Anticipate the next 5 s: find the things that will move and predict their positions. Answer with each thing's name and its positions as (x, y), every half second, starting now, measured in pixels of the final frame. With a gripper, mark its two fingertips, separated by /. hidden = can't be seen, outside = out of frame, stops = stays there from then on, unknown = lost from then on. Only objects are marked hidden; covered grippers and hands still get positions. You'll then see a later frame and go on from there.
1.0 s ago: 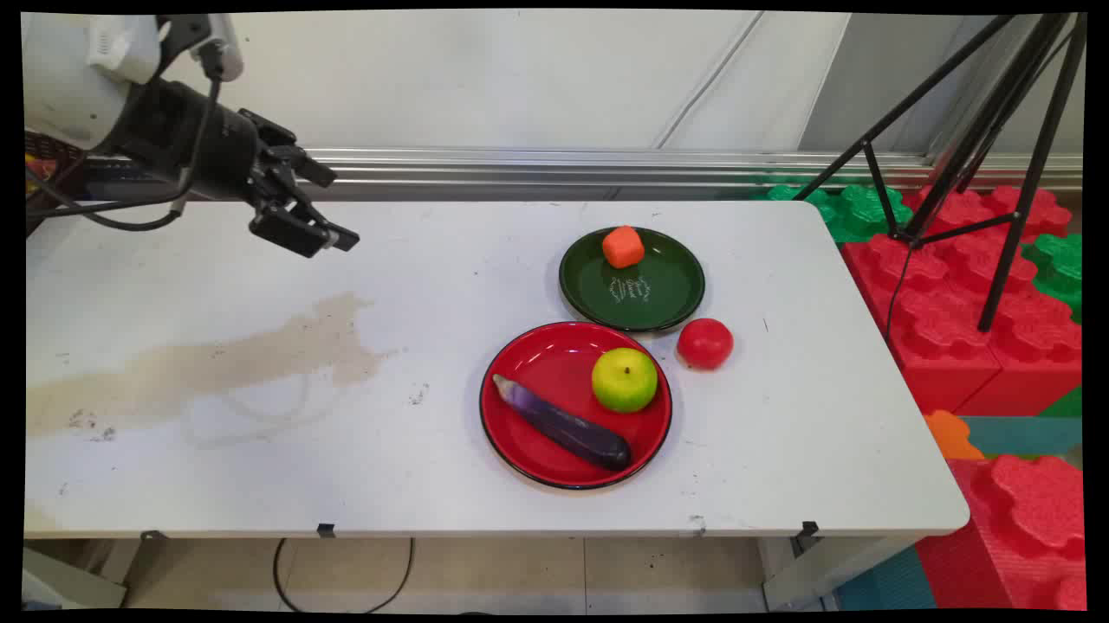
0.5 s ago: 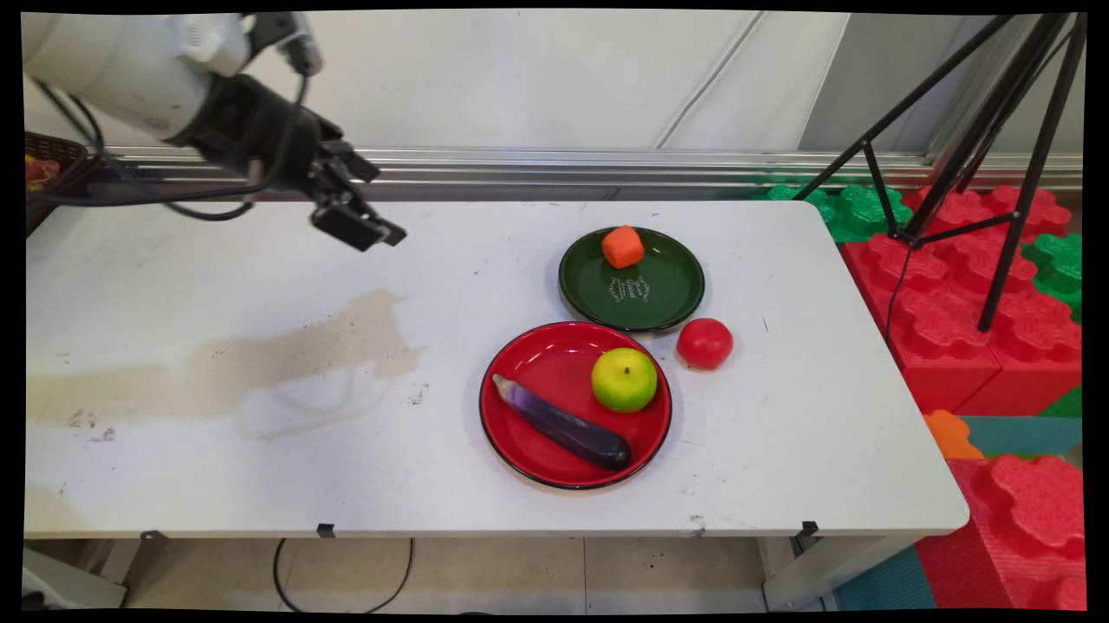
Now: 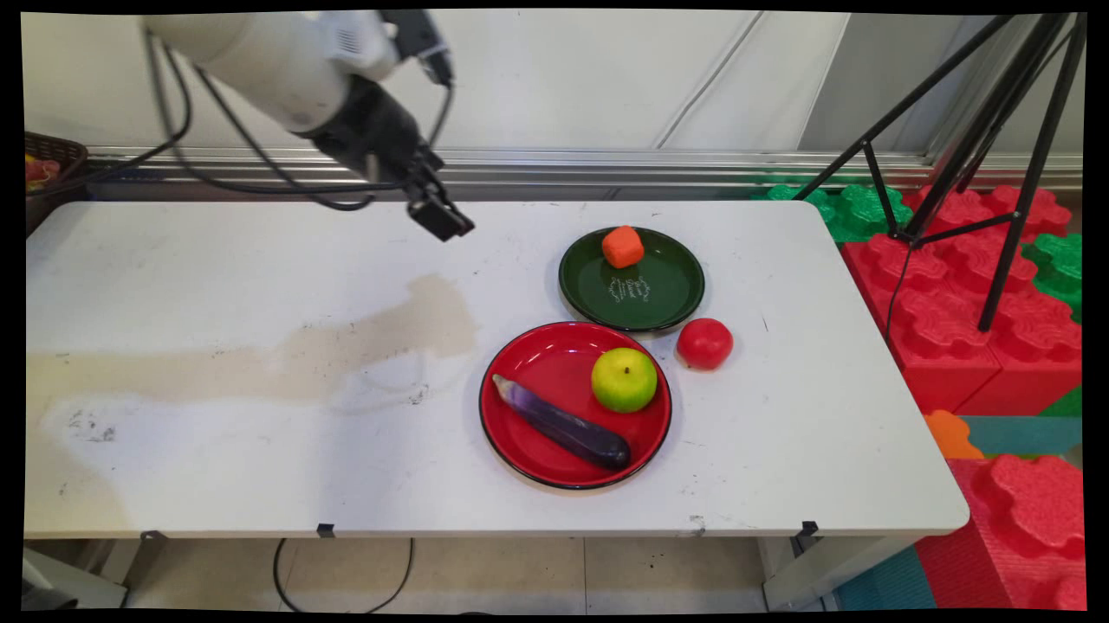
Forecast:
orange cube: (622, 247) (622, 247) (622, 247) (622, 247) (622, 247) (625, 246) (619, 227) (592, 197) (530, 188) (449, 230) (410, 291)
black two-finger gripper: (466, 230)/(440, 168) (513, 234)/(490, 178) (560, 247)/(542, 194) (603, 263)/(590, 213) (631, 272)/(618, 225) (632, 262)/(625, 237) (628, 243)/(621, 217) (600, 216)/(593, 188) (534, 210)/(532, 180) (451, 251)/(454, 220) (410, 315)/(417, 282)

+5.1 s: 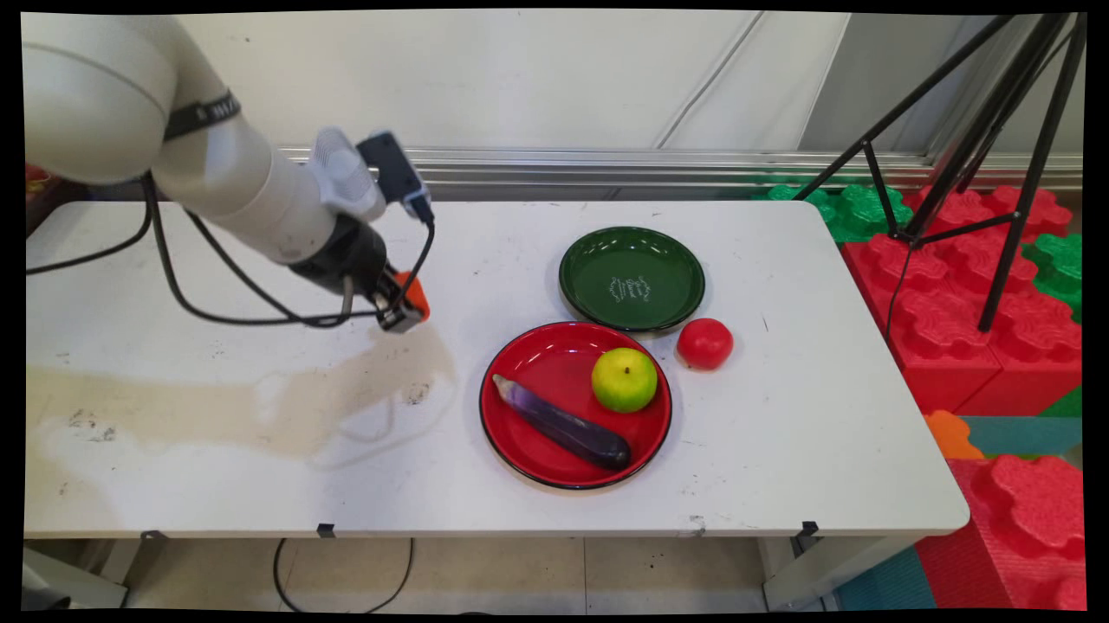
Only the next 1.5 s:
orange cube: (405, 299) (409, 343) (415, 366) (419, 379)
black two-finger gripper: (405, 324)/(412, 291) (409, 367)/(415, 333) (415, 392)/(421, 355) (419, 403)/(426, 362)

